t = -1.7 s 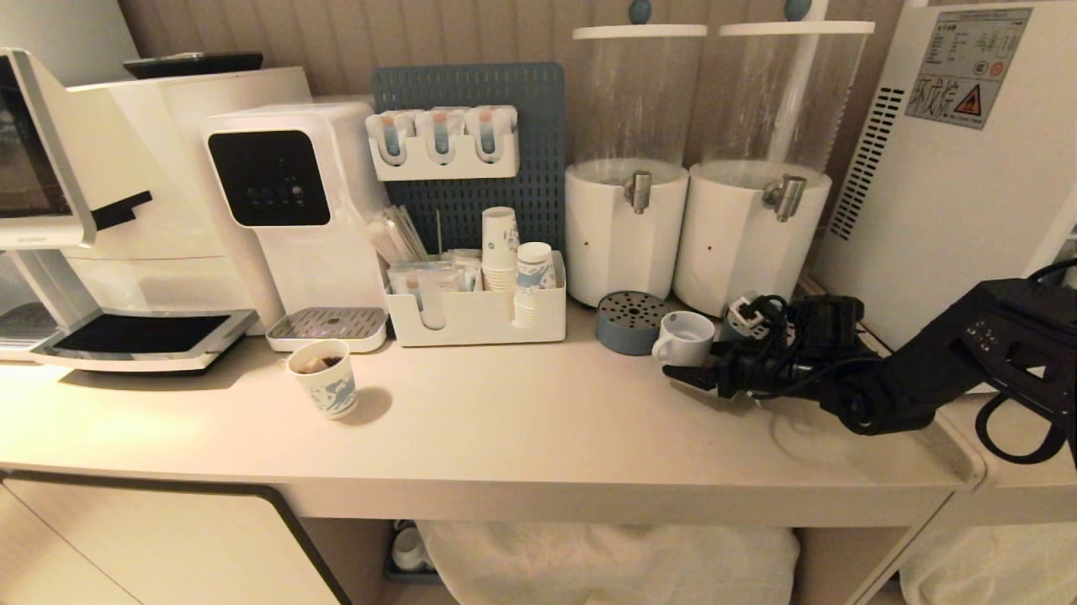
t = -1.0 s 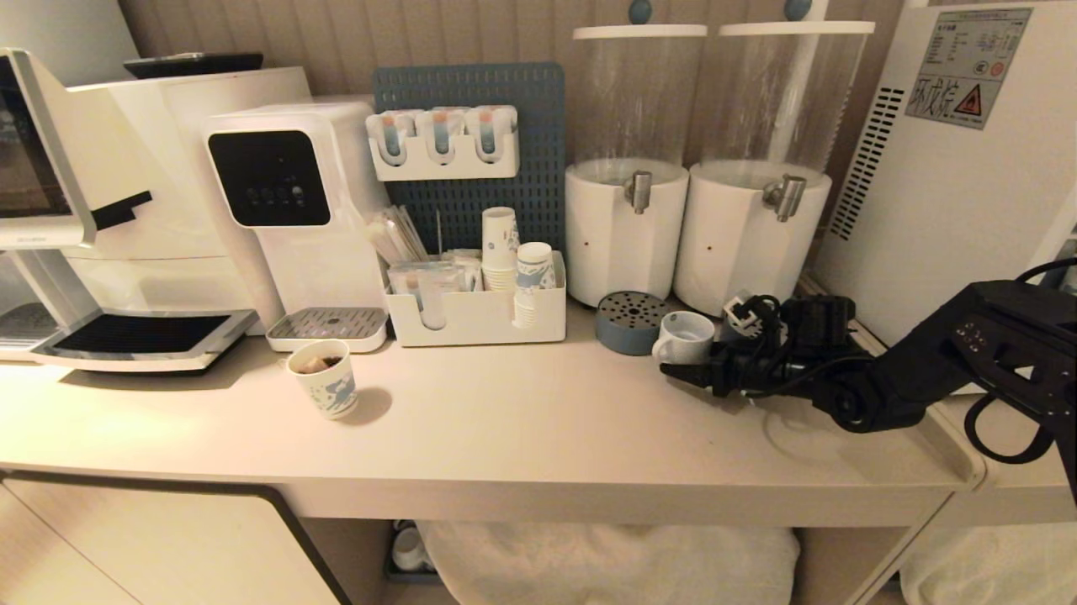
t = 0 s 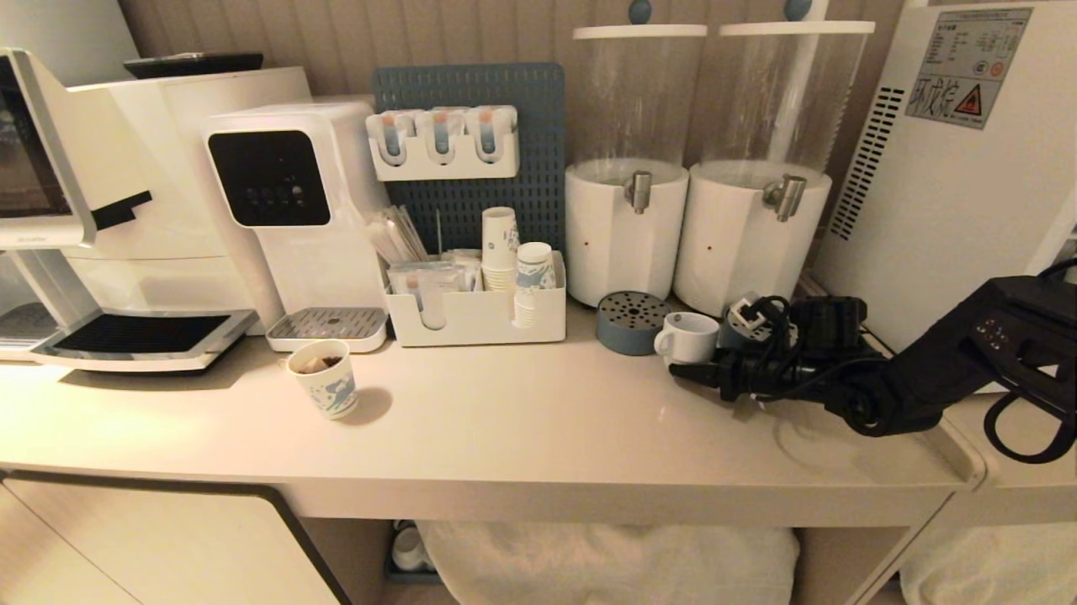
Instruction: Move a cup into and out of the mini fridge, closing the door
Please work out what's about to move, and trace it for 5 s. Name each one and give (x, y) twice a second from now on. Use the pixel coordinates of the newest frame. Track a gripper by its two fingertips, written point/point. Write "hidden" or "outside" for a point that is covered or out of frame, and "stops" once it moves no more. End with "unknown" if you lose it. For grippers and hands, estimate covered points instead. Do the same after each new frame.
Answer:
robot's right gripper: (669, 370)/(687, 355) (670, 371)/(688, 356) (671, 375)/(689, 360) (669, 378)/(689, 362) (666, 386)/(686, 369) (665, 387)/(687, 370) (666, 391)/(687, 374) (663, 391)/(690, 371) (662, 385)/(692, 363) (654, 382)/(683, 355) (651, 380)/(680, 351)

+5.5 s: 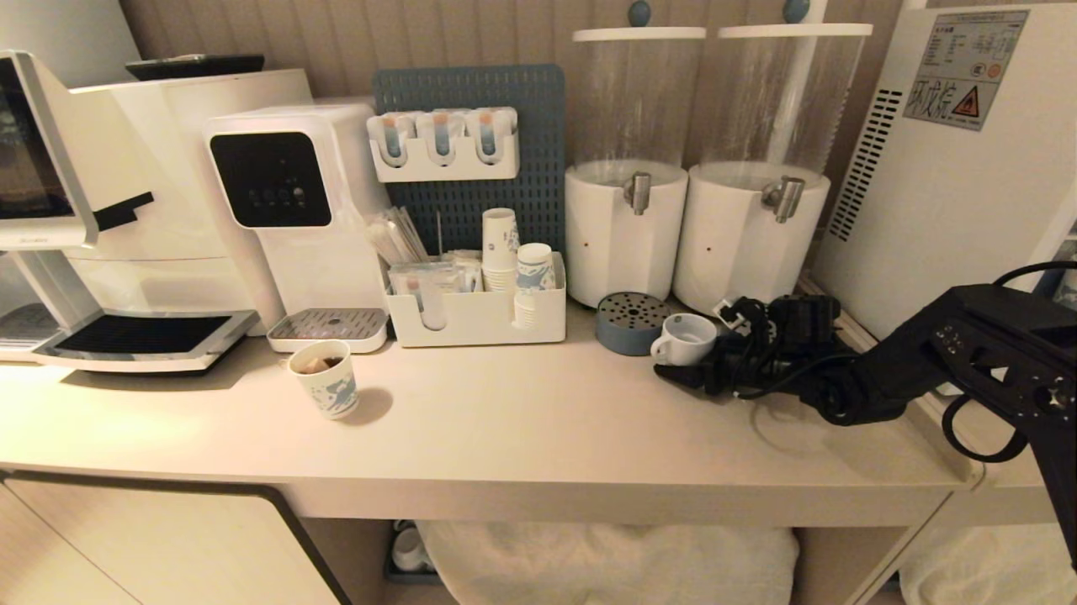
white ceramic mug: (685, 341) (685, 341) (687, 341) (688, 339) (690, 337) (692, 334) (692, 334) (702, 324) (734, 326) (849, 360) (964, 393)
robot's right gripper: (655, 372)/(685, 345) (656, 368)/(686, 342) (659, 367)/(690, 340) (660, 361)/(692, 335) (659, 361)/(691, 334) (665, 357)/(688, 338) (667, 357)/(690, 338) (674, 350)/(697, 331) (703, 354)/(727, 333) (754, 363)/(781, 337) (834, 367)/(861, 332)

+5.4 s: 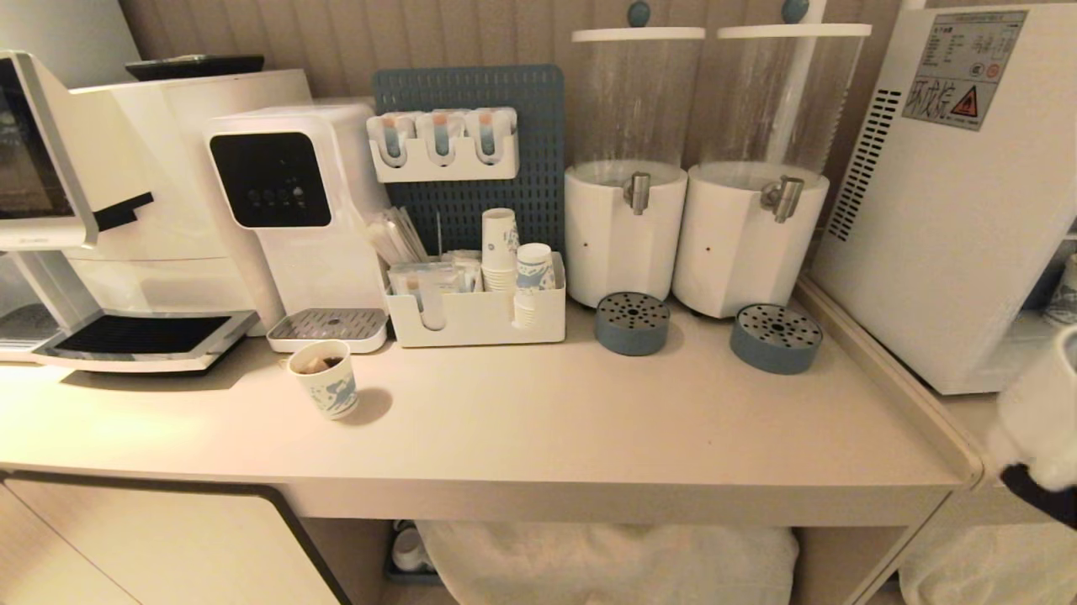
robot's right gripper: (994, 466)/(1002, 394) outside outside outside outside stops

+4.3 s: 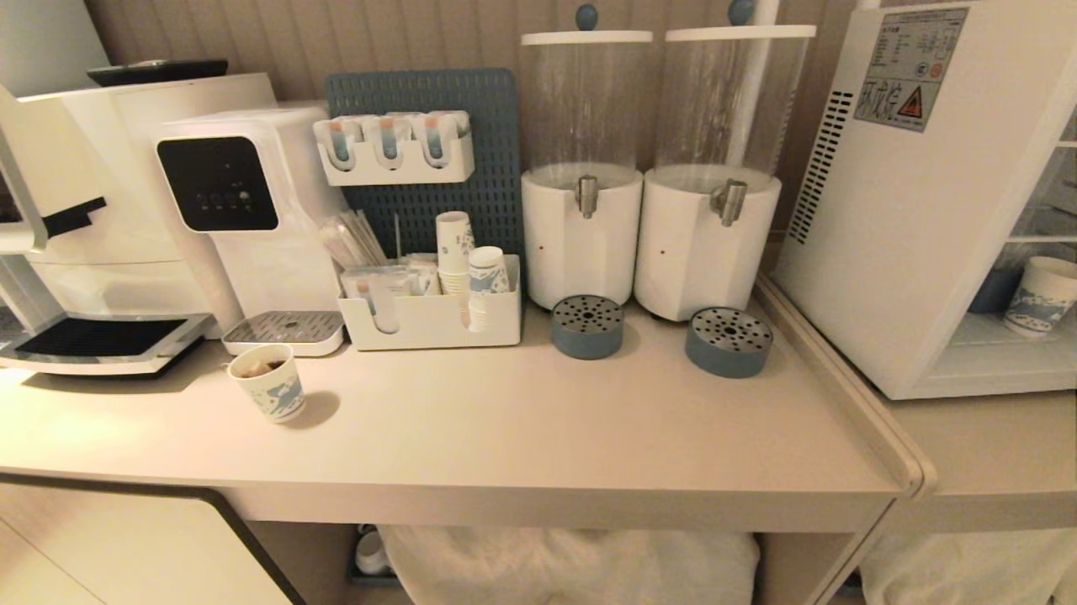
white ceramic mug: hidden hidden hidden hidden hidden (1043, 232) (975, 252) (917, 276) (888, 296) (856, 310) (835, 314)
robot's right gripper: outside outside outside outside outside (1042, 280)/outside (870, 271)/(926, 267) (857, 314)/(905, 313) (832, 319)/(878, 317) (802, 324)/(845, 319) (785, 332)/(825, 327)

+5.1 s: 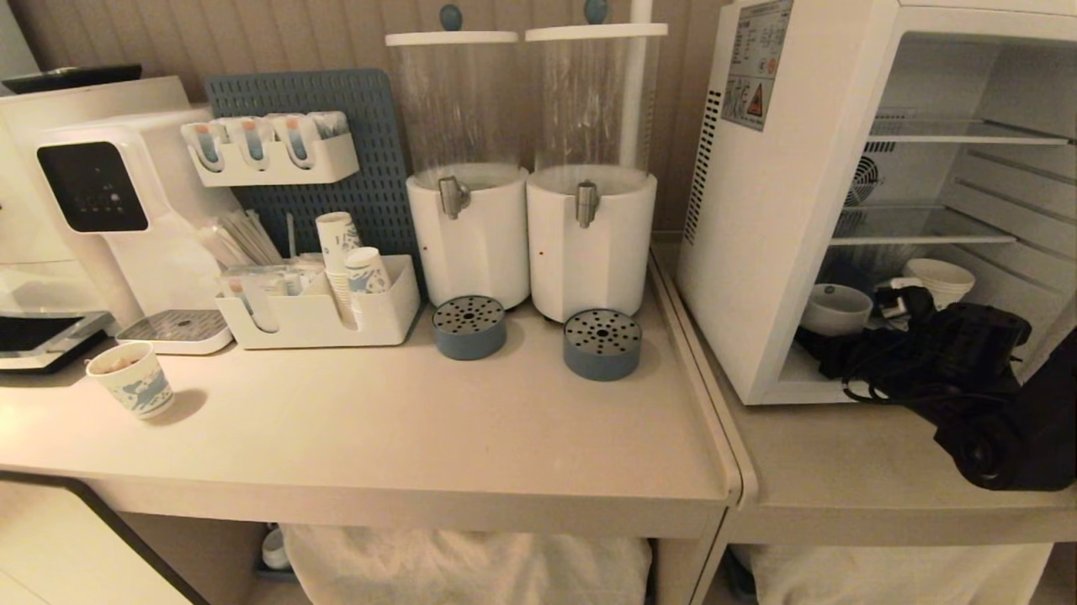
white ceramic mug: (831, 314) (823, 307) stops
robot's right gripper: (784, 330)/(824, 325) (775, 332)/(814, 328) (758, 335)/(794, 332) (757, 340)/(794, 337) (755, 344)/(791, 341) (750, 345)/(785, 342) (744, 347)/(783, 344) (739, 350)/(789, 346) (743, 357)/(798, 353) (758, 365)/(816, 361) (802, 367)/(836, 365)

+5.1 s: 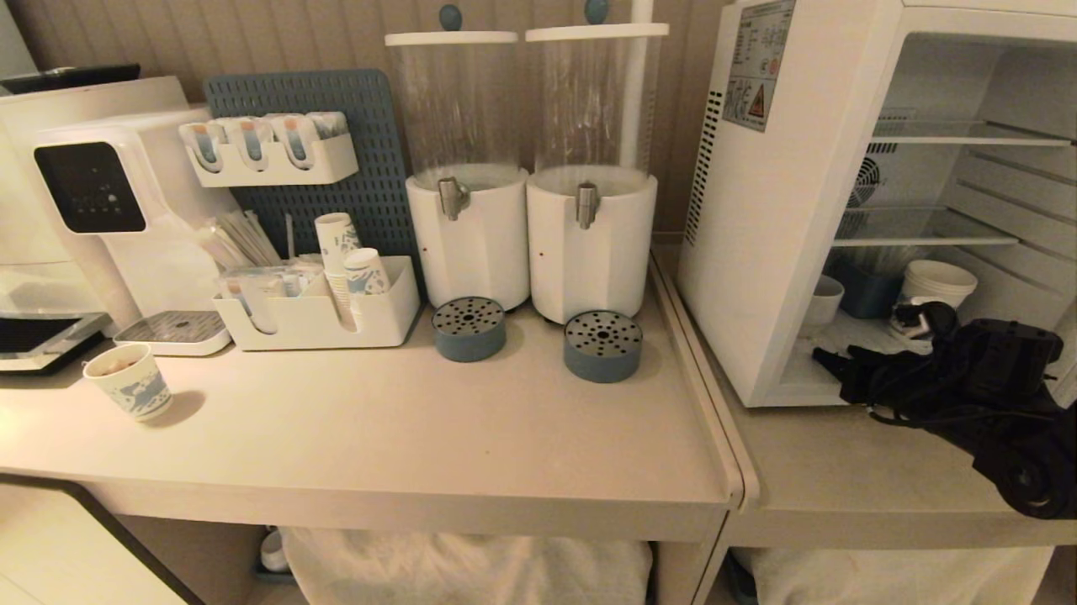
white ceramic mug: (816, 306) (816, 306) (816, 306) (815, 306) (813, 306) (812, 305) (801, 295) (769, 270) (744, 248) (728, 240) (715, 240)
robot's right gripper: (806, 366)/(837, 364) (826, 368)/(827, 367) (868, 371)/(869, 371) (1038, 411)/(1039, 409) outside outside outside stops

